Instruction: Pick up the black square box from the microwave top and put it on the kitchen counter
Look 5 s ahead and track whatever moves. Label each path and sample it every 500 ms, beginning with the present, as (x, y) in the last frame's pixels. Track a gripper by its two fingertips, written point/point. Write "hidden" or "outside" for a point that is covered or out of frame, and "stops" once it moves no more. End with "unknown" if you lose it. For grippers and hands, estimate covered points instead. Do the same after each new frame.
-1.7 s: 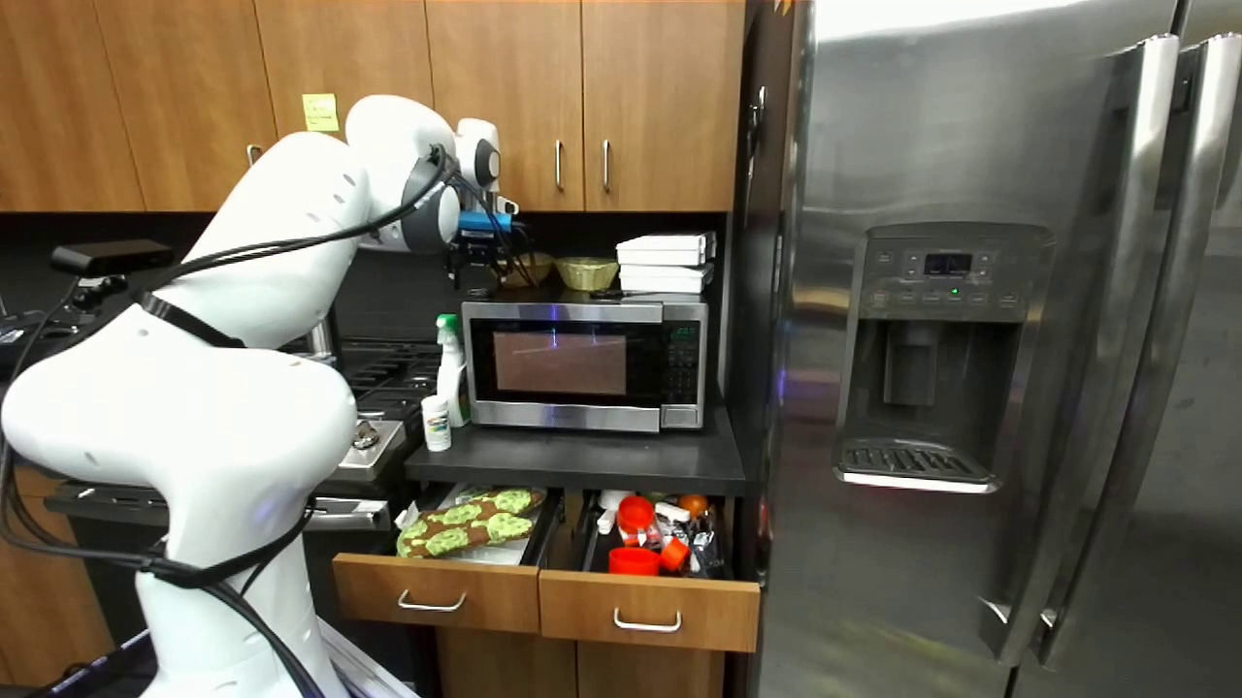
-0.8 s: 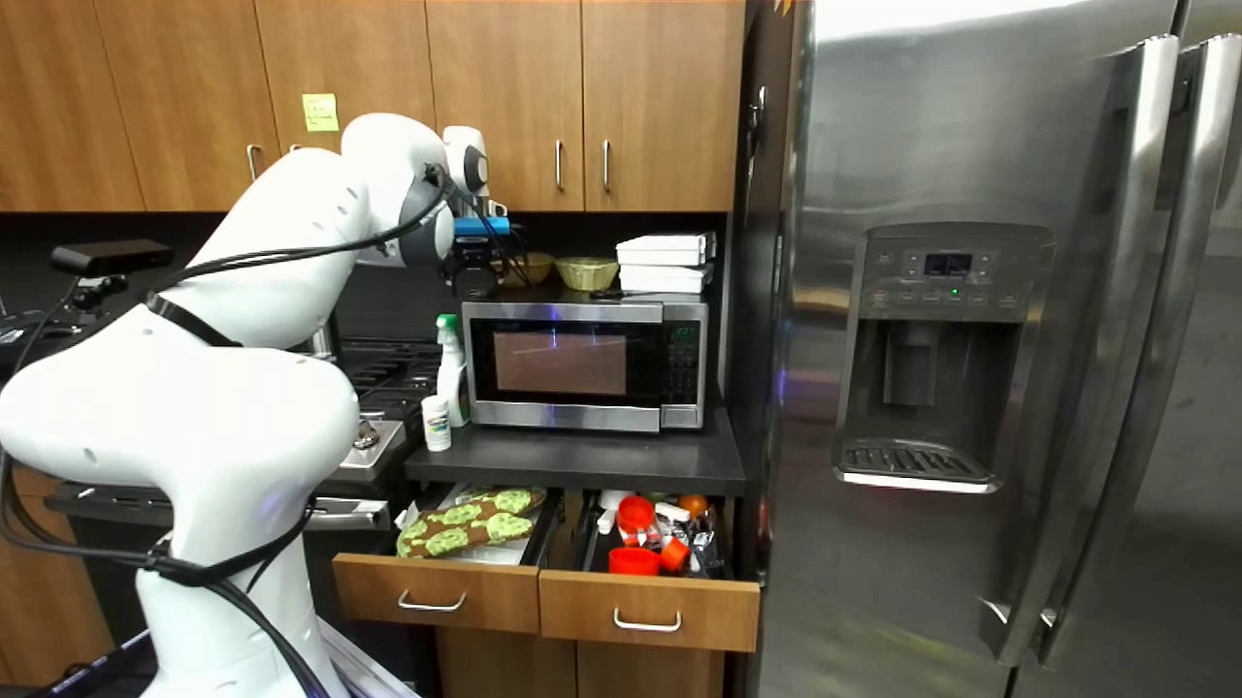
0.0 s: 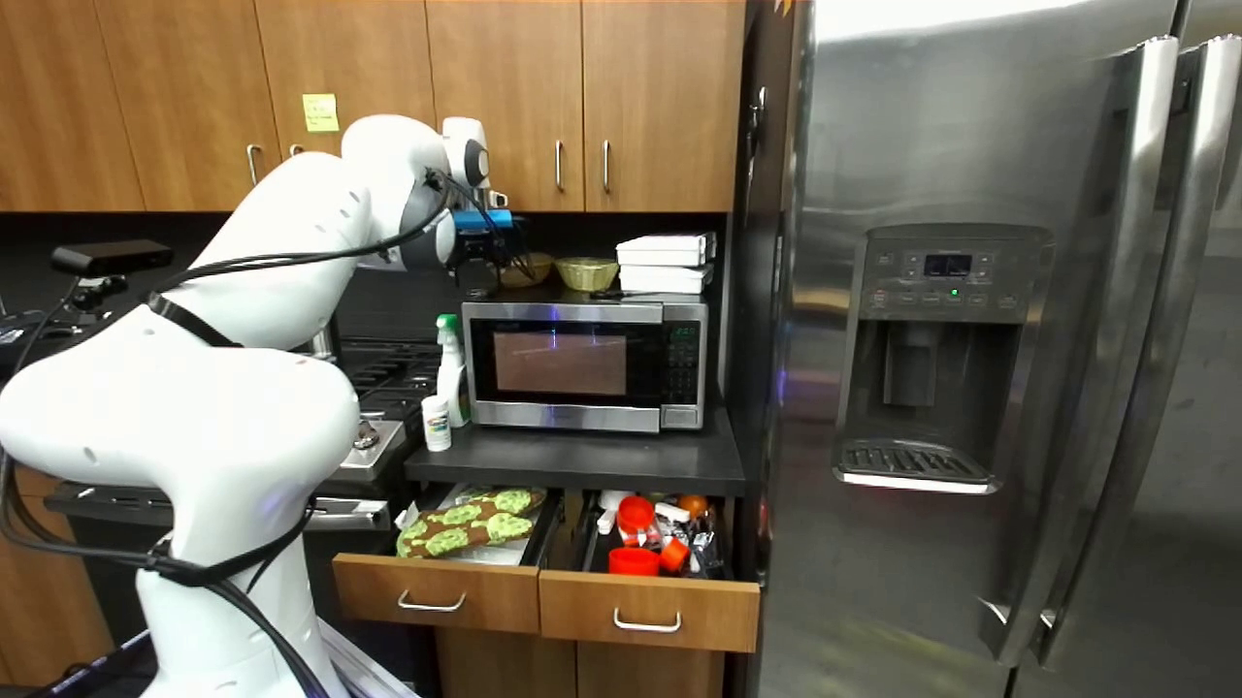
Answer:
black square box: (477, 293) (477, 293) (477, 293) (477, 293) (481, 293) (481, 292) (481, 291) (481, 284) (481, 274) (481, 265) (486, 260)
gripper: (499, 283)/(461, 286) (500, 286)/(463, 289) (501, 293)/(464, 295) (501, 293)/(470, 295) (497, 293)/(479, 294) (495, 294)/(477, 295) (495, 294)/(477, 294) (497, 288)/(479, 289) (498, 280)/(479, 280) (495, 273)/(477, 273) (497, 265)/(480, 265)

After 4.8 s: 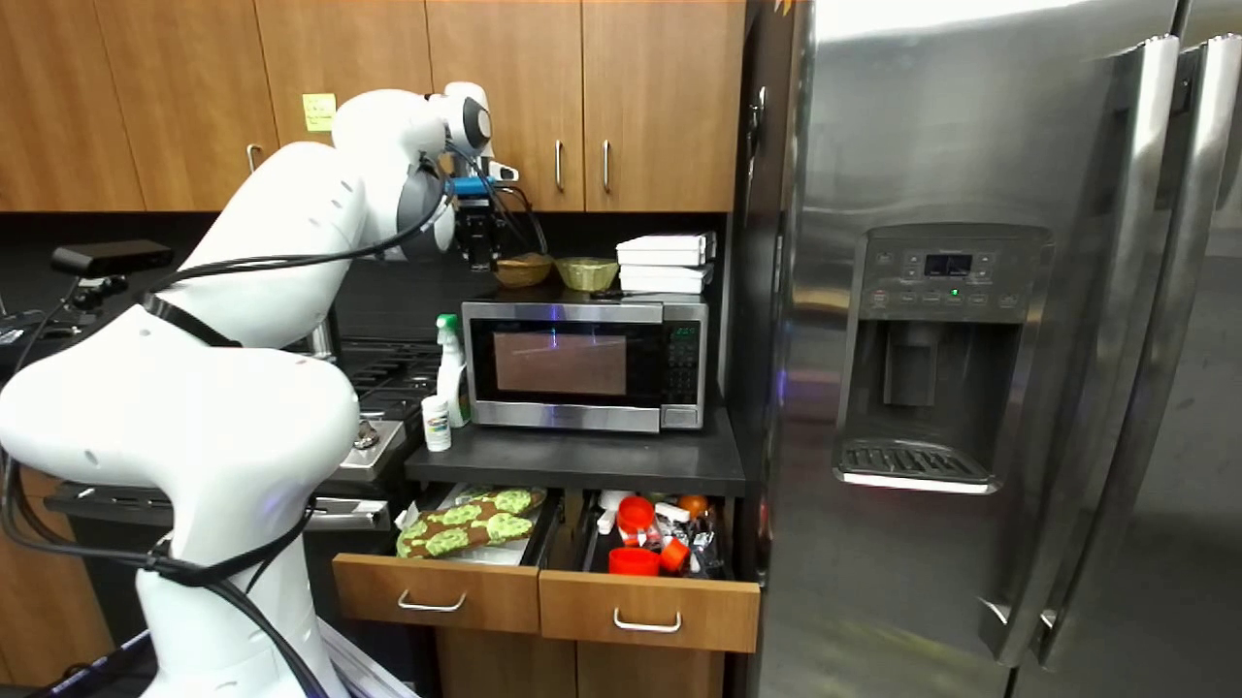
black square box: (481, 262) (492, 256) (512, 251) (528, 253) (537, 259) (541, 266) (541, 277) (539, 290) (536, 283) stops
gripper: (494, 269)/(476, 270) (505, 257)/(488, 258) (524, 253)/(507, 253) (543, 254)/(527, 255) (552, 262)/(535, 262) (555, 271)/(539, 271) (557, 282)/(541, 281) (549, 293)/(533, 292) (537, 283)/(522, 281) (538, 279)/(526, 276) (541, 281)/(531, 277)

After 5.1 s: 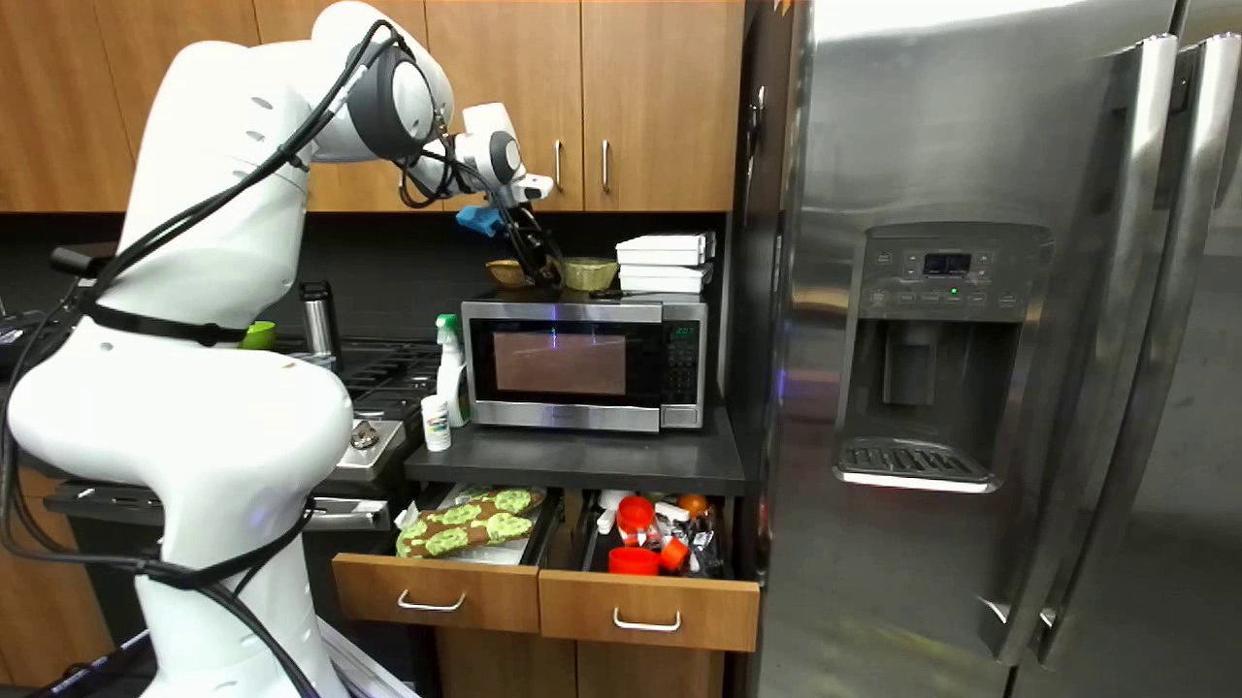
black square box: (543, 277) (537, 272) (526, 270) (519, 277) (516, 295) (517, 324) (520, 352) (518, 373) (518, 393) (534, 404) (549, 415)
gripper: (542, 282)/(532, 277) (537, 279)/(530, 275) (530, 275)/(524, 270) (521, 285)/(517, 280) (512, 302)/(510, 297) (511, 334)/(510, 327) (516, 362)/(515, 353) (514, 382)/(511, 371) (517, 399)/(513, 389) (534, 409)/(527, 400) (548, 420)/(540, 412)

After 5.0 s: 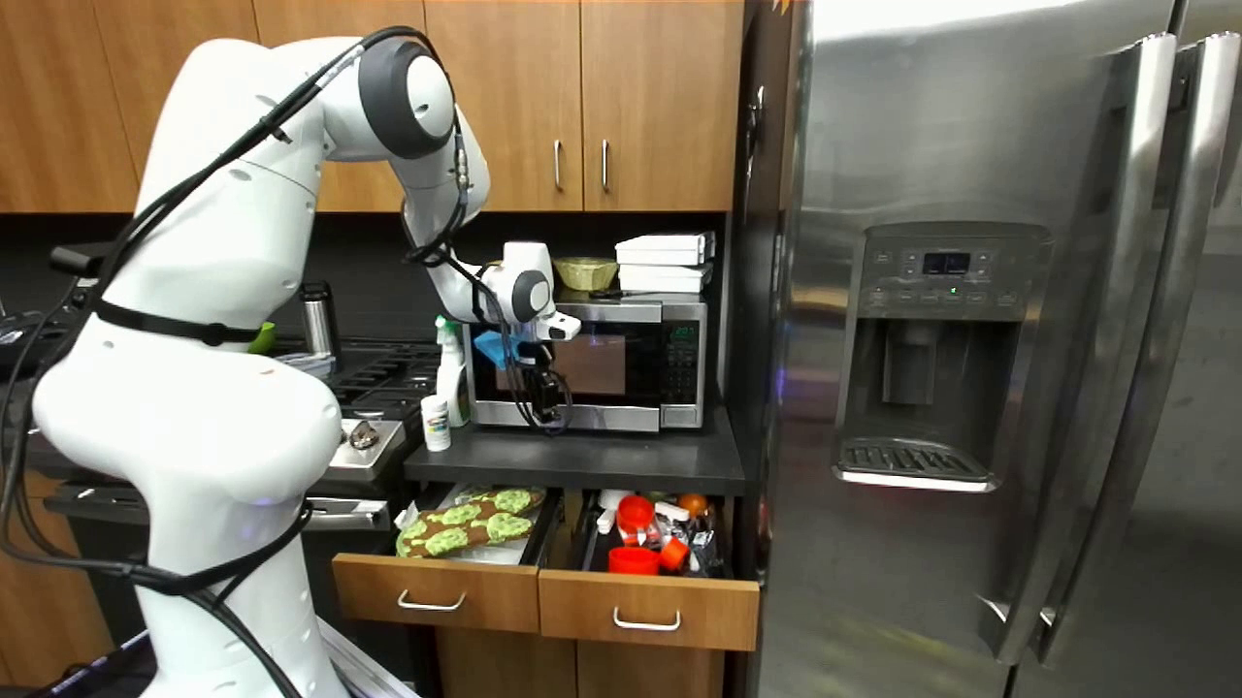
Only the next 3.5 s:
black square box: (549, 415) (557, 426) (564, 437) (574, 447) (593, 433) (613, 415) (612, 435) (611, 448)
gripper: (548, 420)/(540, 412) (555, 435)/(546, 427) (570, 443)/(560, 435) (572, 457)/(561, 449) (593, 435)/(582, 428) (614, 412)/(601, 405) (629, 387)/(606, 375) (579, 362)/(556, 349)

